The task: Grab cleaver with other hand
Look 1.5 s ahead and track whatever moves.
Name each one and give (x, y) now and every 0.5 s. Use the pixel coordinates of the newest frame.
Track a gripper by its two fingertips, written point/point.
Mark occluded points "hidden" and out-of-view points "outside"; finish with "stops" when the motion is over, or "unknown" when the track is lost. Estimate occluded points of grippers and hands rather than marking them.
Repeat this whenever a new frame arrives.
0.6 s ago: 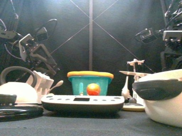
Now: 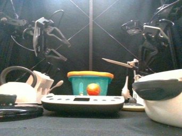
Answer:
white cleaver with black handle: (125, 65) (104, 63) (95, 60) (93, 62)
left gripper: (70, 46)/(67, 60) (76, 39)/(72, 55) (81, 43)/(76, 58) (79, 53)/(77, 57)
right gripper: (144, 72)/(141, 70) (123, 69)/(121, 68) (113, 67)/(111, 65) (111, 68)/(109, 66)

